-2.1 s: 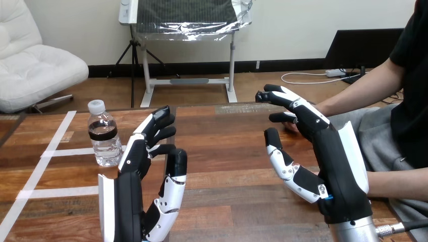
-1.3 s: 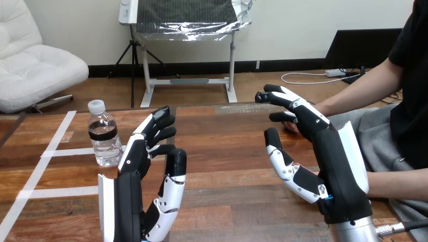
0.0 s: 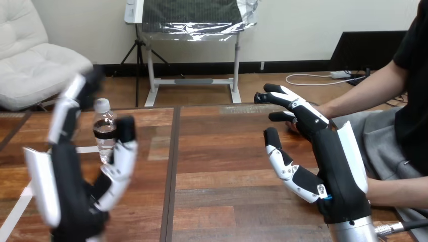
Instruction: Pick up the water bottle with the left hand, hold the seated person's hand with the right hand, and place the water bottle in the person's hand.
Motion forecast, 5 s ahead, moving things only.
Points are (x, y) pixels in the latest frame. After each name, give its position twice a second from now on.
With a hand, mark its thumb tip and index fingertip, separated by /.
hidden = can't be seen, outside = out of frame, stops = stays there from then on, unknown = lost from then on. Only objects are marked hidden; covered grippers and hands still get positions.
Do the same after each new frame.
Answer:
left robot hand: (126, 118)/(98, 68) (129, 110)/(88, 57) (132, 103)/(78, 51) (135, 105)/(69, 57) (137, 104)/(68, 60) (136, 105)/(69, 64) (136, 105)/(70, 65) (135, 103)/(73, 63) (134, 101)/(76, 61) (137, 105)/(82, 71) (136, 108)/(86, 81)
right robot hand: (269, 130)/(255, 98) (268, 131)/(255, 99) (268, 132)/(255, 100) (267, 132)/(253, 101) (267, 132)/(253, 101) (267, 132)/(254, 101) (267, 132)/(254, 101) (266, 132)/(253, 102) (265, 132)/(251, 103) (265, 133)/(250, 105) (264, 133)/(250, 107)

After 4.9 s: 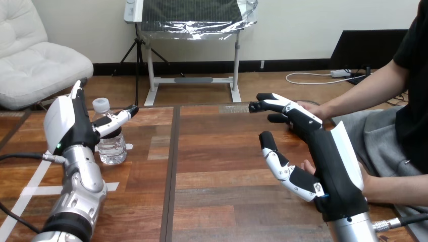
clear water bottle with black band: (109, 134) (109, 134) (109, 134) (109, 134) (109, 134) (109, 134) (111, 133) (115, 135) (120, 138) (125, 141) (126, 142)
left robot hand: (136, 107)/(86, 79) (136, 112)/(89, 90) (139, 117)/(92, 96) (140, 119)/(94, 98) (140, 120)/(94, 99) (140, 119)/(95, 99) (139, 115)/(101, 97) (136, 115)/(105, 99) (134, 117)/(108, 102) (132, 118)/(112, 105) (131, 118)/(113, 106)
right robot hand: (264, 133)/(249, 107) (265, 133)/(250, 108) (266, 134)/(251, 110) (266, 135)/(251, 113) (265, 136)/(250, 115) (265, 135)/(250, 116) (265, 136)/(251, 119) (265, 137)/(251, 120) stops

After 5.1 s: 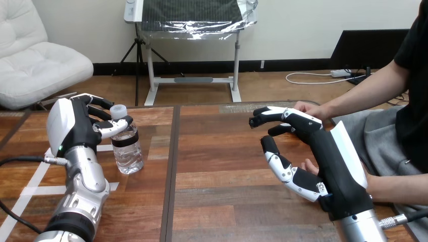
left robot hand: (131, 118)/(113, 106) (131, 119)/(113, 106) (130, 119)/(112, 107) (134, 122)/(115, 107) (137, 123)/(110, 104) (139, 120)/(101, 101) (141, 121)/(102, 102) (142, 123)/(101, 102) (144, 126)/(102, 102) (149, 131)/(109, 102) (153, 130)/(113, 101)

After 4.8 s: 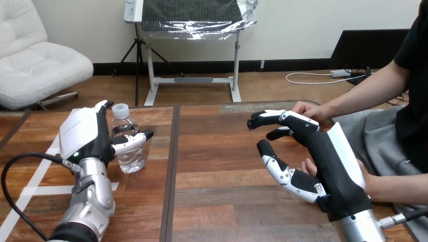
clear water bottle with black band: (128, 140) (128, 140) (128, 140) (128, 140) (128, 140) (133, 141) (139, 143) (139, 144) (138, 143) (140, 146) (145, 151)
left robot hand: (152, 132)/(112, 103) (155, 126)/(114, 99) (157, 128)/(112, 106) (154, 137)/(115, 120) (154, 144)/(119, 129) (153, 147)/(124, 132) (155, 149)/(129, 132) (155, 150)/(129, 133) (154, 149)/(127, 133) (156, 151)/(129, 135) (161, 156)/(133, 140)
right robot hand: (261, 142)/(248, 124) (259, 143)/(247, 124) (259, 144)/(247, 123) (260, 145)/(250, 124) (265, 147)/(255, 124) (266, 147)/(257, 124) (265, 148)/(257, 125) (264, 149)/(256, 126) stops

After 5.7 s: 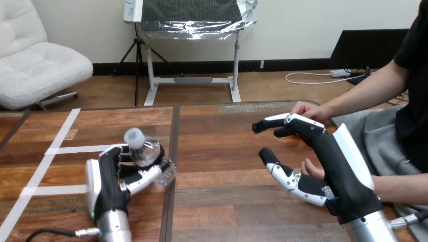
clear water bottle with black band: (151, 158) (154, 164) (156, 169) (156, 166) (158, 151) (164, 143) (167, 142) (169, 141) (171, 139) stops
left robot hand: (167, 162)/(138, 146) (171, 169)/(138, 152) (174, 174)/(139, 156) (175, 171)/(138, 152) (178, 158)/(137, 137) (184, 150)/(140, 127) (188, 149)/(142, 125) (191, 149)/(143, 124) (192, 147)/(145, 121) stops
right robot hand: (262, 150)/(253, 128) (262, 151)/(253, 128) (261, 151)/(253, 127) (261, 151)/(253, 126) (261, 150)/(253, 124) (261, 151)/(257, 120) (268, 156)/(267, 118) (283, 167)/(284, 120) (303, 179)/(302, 126) (323, 191)/(320, 132) (339, 194)/(333, 136)

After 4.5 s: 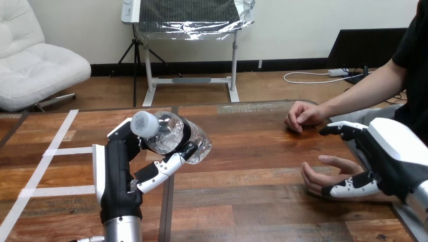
right robot hand: (323, 191)/(320, 132) (339, 194)/(333, 136) (354, 200)/(344, 141) (366, 210)/(352, 151) (374, 219)/(358, 161) (379, 227)/(363, 168) (383, 226)/(368, 172) (385, 223)/(373, 171) (386, 221)/(376, 172) (388, 218)/(378, 173) (389, 217)/(377, 173)

